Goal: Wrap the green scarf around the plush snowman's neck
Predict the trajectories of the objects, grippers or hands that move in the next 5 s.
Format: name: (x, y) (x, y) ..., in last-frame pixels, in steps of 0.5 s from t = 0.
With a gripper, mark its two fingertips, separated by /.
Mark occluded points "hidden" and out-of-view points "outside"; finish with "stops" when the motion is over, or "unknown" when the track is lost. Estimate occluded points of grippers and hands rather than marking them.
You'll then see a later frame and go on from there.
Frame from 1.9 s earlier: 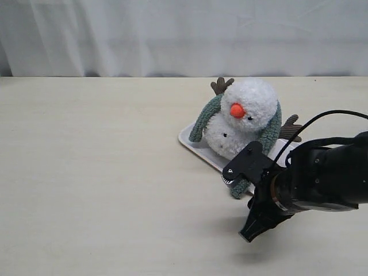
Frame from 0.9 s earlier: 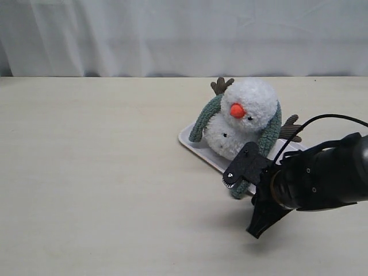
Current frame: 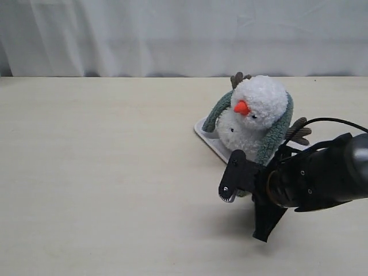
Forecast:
white plush snowman: (255, 118) (230, 119) (209, 123) (208, 124) (208, 124) (208, 124) (208, 124) (208, 124) (208, 124) (208, 123) (207, 120)
green scarf: (252, 134) (225, 136) (205, 141) (205, 143) (205, 143) (205, 143) (205, 143) (205, 143) (205, 143) (205, 142) (203, 140)
white rectangular tray: (253, 145) (227, 147) (205, 149) (204, 150) (204, 150) (204, 150) (204, 150) (204, 150) (204, 150) (204, 149) (203, 146)
robot's right gripper: (258, 199)/(259, 195) (255, 195)/(255, 191) (251, 190)/(250, 187) (255, 192)/(253, 183) (258, 201)/(256, 172) (265, 193)/(268, 176) (245, 150)/(260, 141) (181, 141)/(209, 134) (153, 162)/(181, 159) (148, 163)/(173, 160) (143, 153)/(168, 151)

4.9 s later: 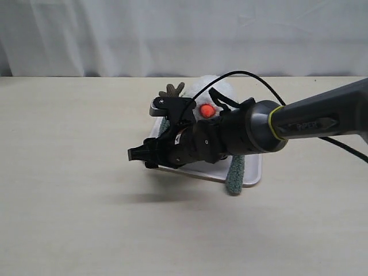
white plush snowman: (207, 120) (207, 119) (206, 119) (206, 119) (206, 119) (206, 122) (206, 138) (204, 143) stops
green scarf: (203, 140) (202, 139) (202, 139) (202, 139) (202, 139) (203, 142) (205, 159) (203, 165) stops
white rectangular tray: (204, 147) (203, 146) (203, 145) (203, 145) (203, 145) (203, 149) (203, 164) (202, 170) stops
robot's right gripper: (144, 155)/(169, 153) (153, 153)/(159, 152) (165, 165)/(167, 164) (181, 196)/(189, 182) (203, 186)/(206, 169) (203, 180)/(203, 176) (203, 198)/(204, 194) (208, 207)/(208, 202) (213, 213)/(214, 188) (204, 227)/(209, 200) (133, 182)/(158, 168)

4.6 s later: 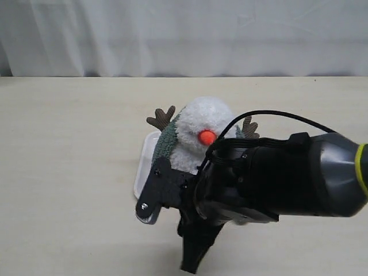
green scarf: (202, 164) (202, 164) (202, 164) (202, 164) (204, 163) (204, 159) (206, 157) (216, 149) (220, 144) (217, 151) (216, 158)
robot's right gripper: (190, 228)/(198, 201) (124, 176)/(153, 163) (124, 174)/(160, 164) (131, 191)/(165, 184) (129, 188)/(160, 183) (136, 181)/(148, 178) (159, 174)/(161, 173) (159, 124)/(161, 123) (148, 104)/(151, 104) (147, 149)/(150, 148) (178, 204)/(180, 203)

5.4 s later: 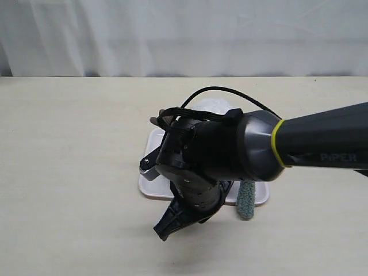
white plush snowman: (205, 143) (216, 150) stops
green scarf: (215, 163) (227, 166) (228, 164) (228, 166) (228, 168) (228, 170) (227, 168) stops
white rectangular tray: (204, 166) (211, 172) (211, 172) (211, 172) (211, 172) (211, 172) (212, 173) stops
robot's right gripper: (202, 210)/(204, 208) (233, 210)/(234, 208) (227, 219)/(240, 201) (190, 206)/(213, 181) (204, 98)/(206, 97) (194, 128)/(196, 127) (192, 115)/(194, 114) (232, 112)/(253, 104) (302, 137)/(306, 136) (324, 116)/(329, 115) outside

